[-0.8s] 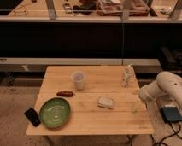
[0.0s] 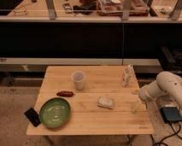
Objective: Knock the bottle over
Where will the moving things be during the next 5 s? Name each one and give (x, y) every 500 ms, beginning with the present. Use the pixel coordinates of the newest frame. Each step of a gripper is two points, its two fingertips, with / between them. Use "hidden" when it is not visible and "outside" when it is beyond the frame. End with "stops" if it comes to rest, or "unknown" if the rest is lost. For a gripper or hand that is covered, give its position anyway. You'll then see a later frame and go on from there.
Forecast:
robot's right gripper: (132, 94)/(133, 111) (132, 94)/(133, 111) (132, 94)/(133, 111) (136, 91)/(135, 105) (144, 82)/(142, 86) (144, 78)/(144, 80) (143, 69)/(142, 71) (145, 66)/(143, 68) (145, 66)/(143, 68) (141, 69)/(140, 71) (138, 67)/(138, 69)

